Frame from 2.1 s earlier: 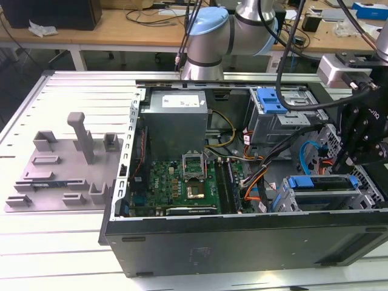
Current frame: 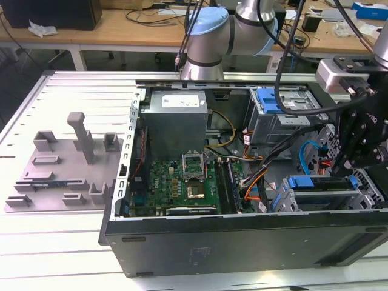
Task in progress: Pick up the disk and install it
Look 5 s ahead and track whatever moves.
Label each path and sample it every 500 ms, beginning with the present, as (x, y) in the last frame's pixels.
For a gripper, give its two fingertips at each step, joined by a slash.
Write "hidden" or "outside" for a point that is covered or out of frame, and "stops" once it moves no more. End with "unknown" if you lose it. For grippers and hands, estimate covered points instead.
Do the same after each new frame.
gripper: (339, 171)/(341, 174) (339, 171)/(341, 174) (339, 171)/(340, 174) (338, 172)/(340, 175) (337, 172)/(339, 176) (337, 173)/(338, 176) (336, 174)/(338, 177) (336, 174)/(337, 178) (336, 175)/(337, 178) (334, 176)/(336, 179) (333, 175)/(336, 181)

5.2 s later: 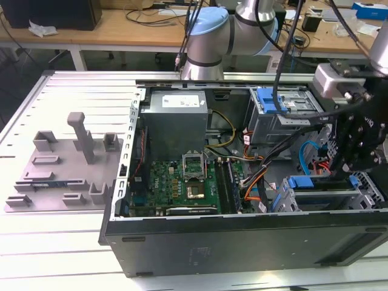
gripper: (335, 173)/(338, 179) (341, 164)/(345, 171) (352, 150)/(356, 157) stops

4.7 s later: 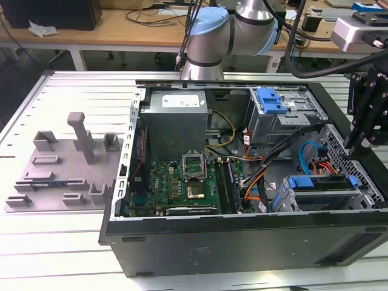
gripper: (352, 149)/(357, 156) (352, 149)/(357, 156) (352, 149)/(357, 156) (351, 147)/(358, 157) (346, 140)/(353, 150) (337, 143)/(343, 152) (333, 144)/(339, 154) (328, 144)/(334, 153) (323, 148)/(328, 157) (321, 153)/(325, 159) (321, 156)/(323, 159)

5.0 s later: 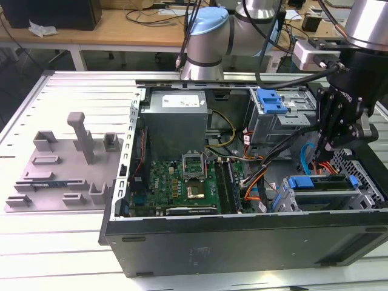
gripper: (321, 156)/(323, 159) (324, 160)/(325, 163) (326, 164)/(327, 166) (328, 167)/(330, 170) (327, 163)/(328, 167) (327, 164)/(328, 167) (328, 164)/(330, 167) (328, 165)/(330, 169) (329, 168)/(330, 171) (330, 170)/(331, 174) (329, 172)/(331, 175)

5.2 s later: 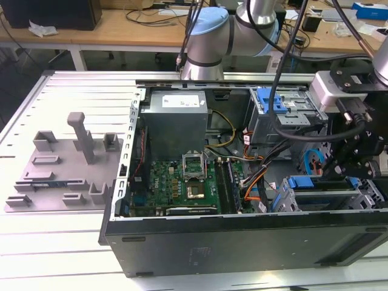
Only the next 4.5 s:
gripper: (329, 172)/(330, 175) (329, 173)/(331, 176) (328, 174)/(330, 177) (327, 175)/(328, 179) (326, 176)/(328, 179) (326, 171)/(331, 182) (334, 157)/(339, 168) (341, 149)/(343, 152) (344, 145)/(344, 145) (344, 145)/(344, 145)

